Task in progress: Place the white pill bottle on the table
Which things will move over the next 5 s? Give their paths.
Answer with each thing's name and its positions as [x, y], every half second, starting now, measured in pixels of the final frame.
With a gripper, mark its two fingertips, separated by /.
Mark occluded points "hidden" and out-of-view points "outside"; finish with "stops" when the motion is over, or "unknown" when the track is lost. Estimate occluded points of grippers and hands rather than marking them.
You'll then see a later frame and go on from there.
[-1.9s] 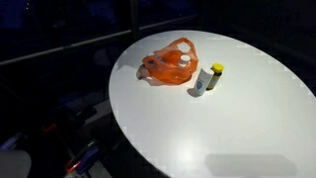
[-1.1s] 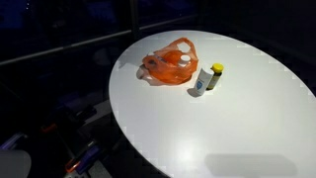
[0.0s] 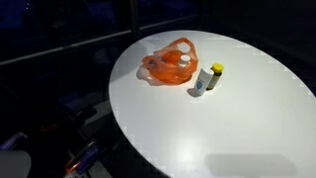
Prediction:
gripper: outside outside [176, 8]/[157, 2] [178, 6]/[158, 1] [188, 25]/[170, 18] [188, 50]/[173, 40] [186, 58]/[172, 47] [188, 61]/[174, 50] [189, 63]/[175, 52] [189, 62]/[175, 52] [189, 60]/[175, 49]

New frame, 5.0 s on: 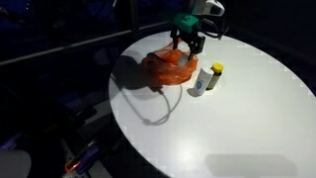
white pill bottle with pale label: [182, 66] [181, 65] [179, 63] [179, 60] [181, 50] [190, 39] [202, 37] [201, 44] [201, 52] [199, 59] [197, 65]
gripper: [189, 60]/[175, 49] [188, 59]/[174, 49] [185, 60]/[175, 52] [184, 58]/[178, 53] [185, 46]/[178, 41] [196, 32]/[188, 27] [213, 31]/[204, 26] [215, 41]/[207, 35] [211, 48]/[203, 42] [206, 55]/[199, 50] [204, 61]/[197, 55]

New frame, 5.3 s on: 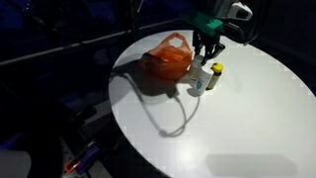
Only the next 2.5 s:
gripper: [202, 64]/[196, 59] [206, 61]/[195, 52] [209, 38]/[193, 28] [195, 37]/[178, 28] [174, 45]/[157, 35] [153, 46]/[136, 34]

